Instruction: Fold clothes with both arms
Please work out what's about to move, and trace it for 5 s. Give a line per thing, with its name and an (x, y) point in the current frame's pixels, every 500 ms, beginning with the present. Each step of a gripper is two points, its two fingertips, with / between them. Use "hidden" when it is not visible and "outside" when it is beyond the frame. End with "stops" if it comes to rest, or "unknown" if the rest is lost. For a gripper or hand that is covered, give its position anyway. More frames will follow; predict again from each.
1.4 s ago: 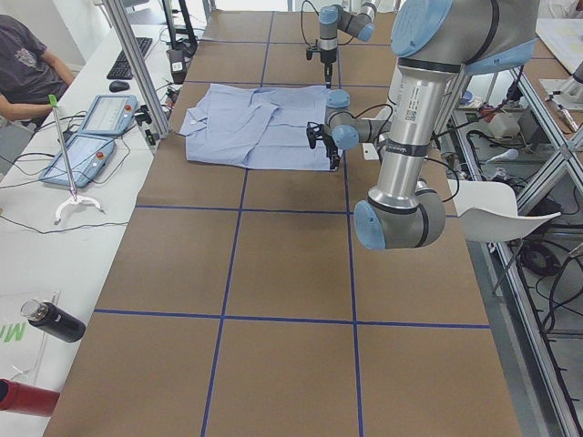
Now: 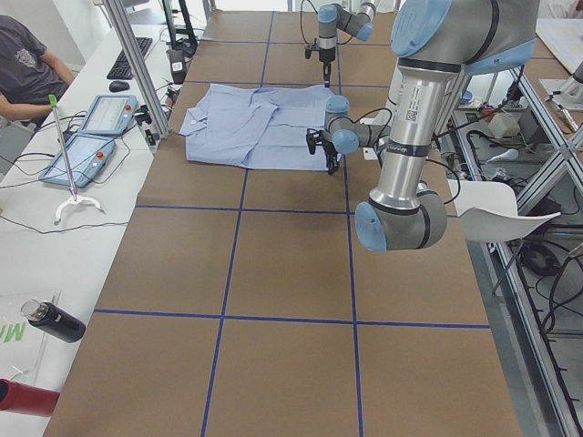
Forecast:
light blue shirt: (260, 127) (260, 127) (260, 127) (260, 127) (262, 127) (267, 129) (272, 131) (278, 133) (268, 133) (260, 134) (257, 134)
robot's left gripper: (331, 174)/(329, 167) (331, 173)/(329, 167) (331, 170)/(330, 168) (331, 168)/(331, 168) (334, 166)/(334, 166) (347, 162)/(347, 162) (361, 161)/(361, 161) (353, 159)/(353, 159) (324, 155)/(324, 155) (302, 156)/(302, 156) (279, 150)/(279, 150)
robot's right gripper: (327, 88)/(327, 88) (327, 87)/(327, 87) (327, 87)/(327, 87) (326, 86)/(326, 86) (330, 84)/(330, 84) (338, 79)/(338, 79) (349, 78)/(349, 78) (338, 78)/(338, 78) (319, 79)/(319, 79) (301, 70)/(301, 70) (287, 68)/(287, 68)

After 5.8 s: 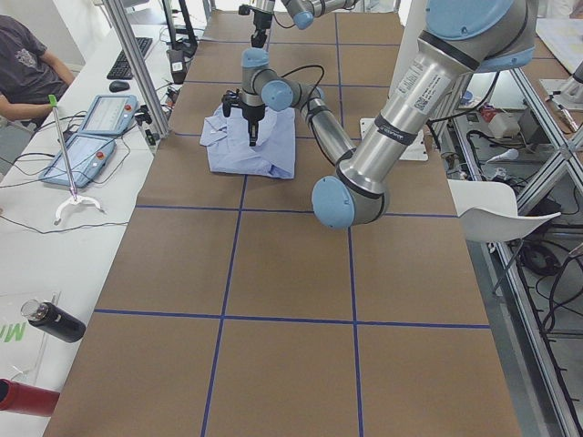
robot's left gripper: (255, 147)/(255, 147) (239, 148)/(239, 148) (227, 155)/(227, 155) (229, 156)/(229, 156) (234, 159)/(234, 159) (233, 165)/(233, 165) (231, 167)/(231, 166) (230, 166)/(230, 166) (224, 170)/(225, 155) (225, 164)/(227, 147) (228, 158)/(229, 140)
robot's right gripper: (258, 59)/(259, 59) (242, 64)/(243, 64) (235, 69)/(235, 69) (237, 72)/(237, 72) (239, 75)/(239, 75) (239, 78)/(239, 78) (239, 80)/(239, 80) (239, 80)/(239, 80) (237, 82)/(242, 79) (247, 81)/(254, 77) (271, 87)/(276, 82)

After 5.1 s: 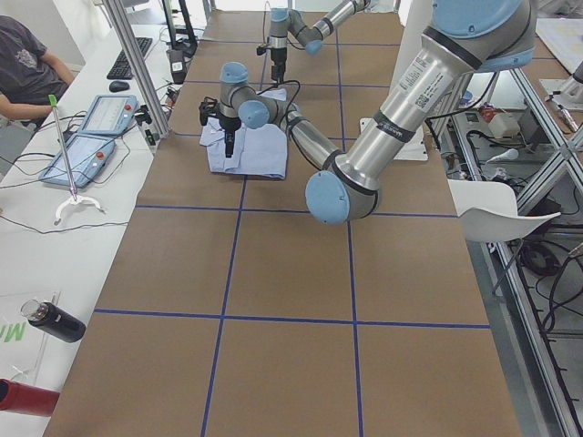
light blue shirt: (247, 134) (247, 134) (251, 132) (263, 127) (275, 121) (291, 115) (317, 111) (322, 111) stops
robot's left gripper: (229, 157)/(229, 140) (229, 157)/(229, 140) (230, 158)/(230, 141) (230, 160)/(231, 142) (231, 158)/(231, 141) (234, 157)/(235, 139) (237, 158)/(237, 140) (239, 159)/(240, 140) (248, 155)/(248, 137) (277, 146)/(277, 128) (312, 143)/(308, 125)
robot's right gripper: (274, 88)/(279, 83) (282, 92)/(287, 86) (284, 93)/(286, 90) (286, 92)/(286, 92) (301, 83)/(301, 83) (340, 79)/(340, 79) (376, 82)/(376, 82) (382, 79)/(382, 79) (373, 81)/(376, 75) (339, 76)/(347, 71) (311, 59)/(317, 58)

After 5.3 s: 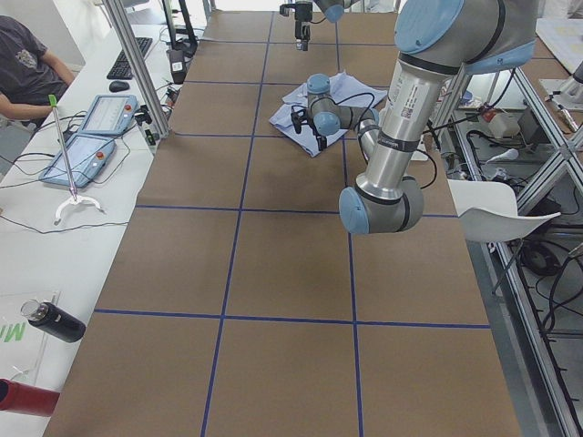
light blue shirt: (326, 111) (326, 111) (326, 111) (326, 111) (326, 111) (326, 111) (326, 111) (324, 112) (320, 113) (317, 114) (305, 117)
robot's left gripper: (320, 149)/(315, 134) (317, 155)/(313, 142) (316, 156)/(312, 145) (315, 156)/(312, 147) (315, 155)/(312, 147) (314, 156)/(311, 147) (314, 154)/(312, 149) (313, 151)/(313, 151) (306, 149)/(306, 149) (284, 143)/(284, 142) (258, 139)/(258, 139)
robot's right gripper: (301, 52)/(307, 53) (297, 48)/(301, 49) (297, 48)/(301, 49) (297, 48)/(301, 49) (297, 48)/(301, 49) (297, 48)/(300, 49) (296, 48)/(300, 50) (296, 49)/(300, 50) (294, 48)/(299, 49) stops

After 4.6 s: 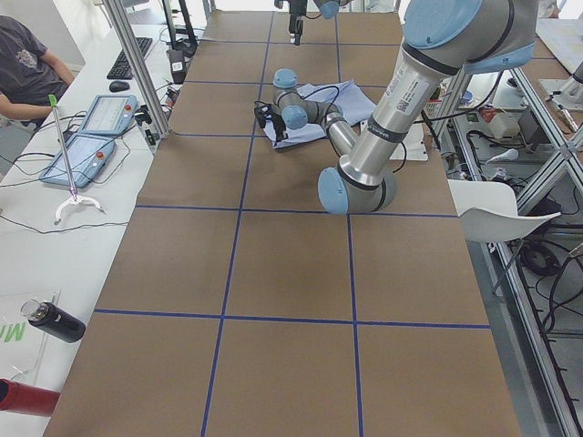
light blue shirt: (316, 114) (300, 118) (284, 123) (277, 124) (273, 125) (269, 126) stops
robot's left gripper: (276, 141)/(276, 141) (250, 140)/(250, 140) (227, 139)/(227, 139) (213, 133)/(213, 133) (209, 134)/(209, 134) (206, 134)/(206, 134) (206, 136)/(205, 124) (219, 149)/(218, 130) (232, 158)/(231, 139) (240, 158)/(240, 138) (241, 159)/(242, 138)
robot's right gripper: (293, 45)/(297, 46) (292, 44)/(297, 46) (291, 43)/(296, 45) (290, 42)/(295, 43) (289, 41)/(294, 42) (289, 41)/(294, 42) (290, 43)/(294, 44) (288, 60)/(291, 57) (279, 82)/(279, 72) (265, 108)/(263, 94) (269, 123)/(265, 108)

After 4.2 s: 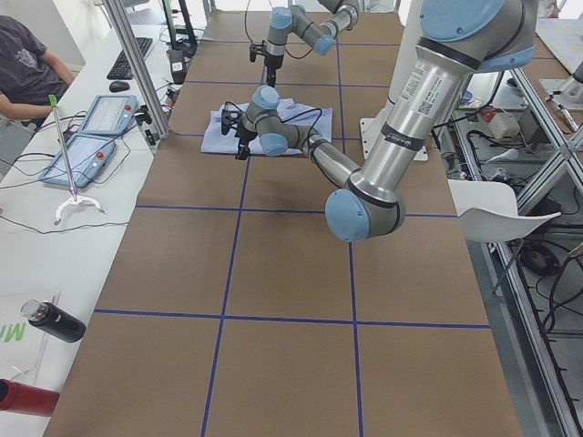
robot's left gripper: (236, 158)/(236, 138) (241, 158)/(241, 138) (242, 158)/(242, 138) (242, 157)/(242, 137) (242, 157)/(242, 137) (242, 156)/(242, 136) (242, 155)/(242, 135) (243, 155)/(242, 134) (242, 153)/(242, 133) (240, 148)/(241, 128) (240, 146)/(240, 125)
robot's right gripper: (271, 93)/(271, 81) (265, 117)/(262, 102) (271, 124)/(267, 109) (273, 124)/(270, 109) (274, 123)/(271, 107) (273, 116)/(269, 101) (274, 104)/(270, 88) (275, 97)/(271, 82) (267, 100)/(263, 85) (254, 112)/(249, 98) (251, 113)/(246, 99)

